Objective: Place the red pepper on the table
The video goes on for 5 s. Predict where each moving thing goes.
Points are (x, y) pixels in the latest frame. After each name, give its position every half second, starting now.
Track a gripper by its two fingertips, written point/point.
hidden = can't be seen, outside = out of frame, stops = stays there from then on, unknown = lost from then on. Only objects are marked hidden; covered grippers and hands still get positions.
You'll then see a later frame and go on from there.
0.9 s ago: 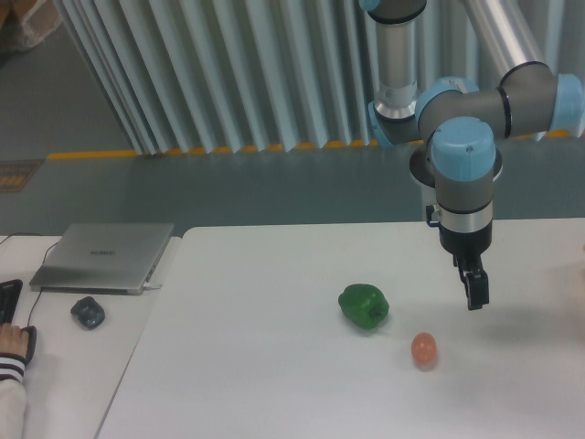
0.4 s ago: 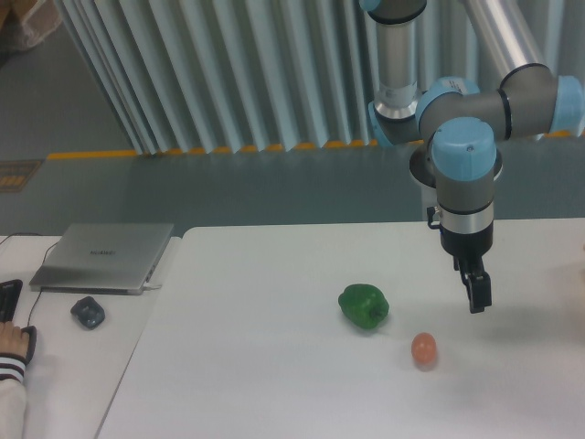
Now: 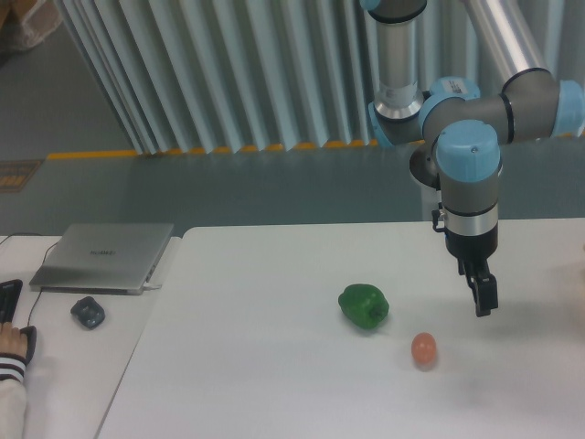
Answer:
gripper: (484, 314)/(467, 276) (499, 307)/(479, 271) (553, 299)/(523, 265) outside/(567, 267) outside outside outside outside outside outside outside

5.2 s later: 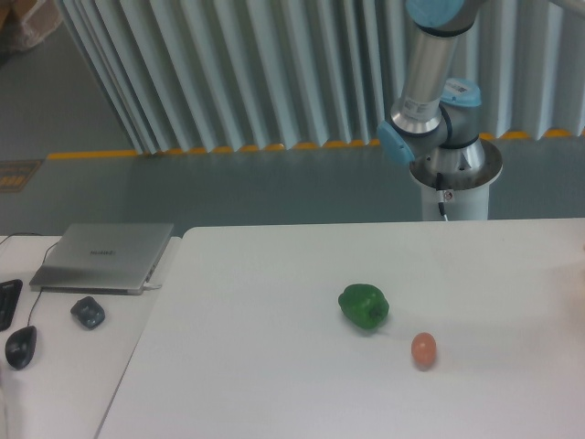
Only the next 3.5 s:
red pepper: hidden (558, 281) (525, 303) (509, 324) (496, 338) stops
gripper: outside (568, 292)/(544, 271) (539, 312)/(516, 292) (516, 336)/(494, 317) (508, 348)/(487, 329) (503, 353)/(480, 332) (515, 355)/(477, 322) (517, 344)/(479, 311)

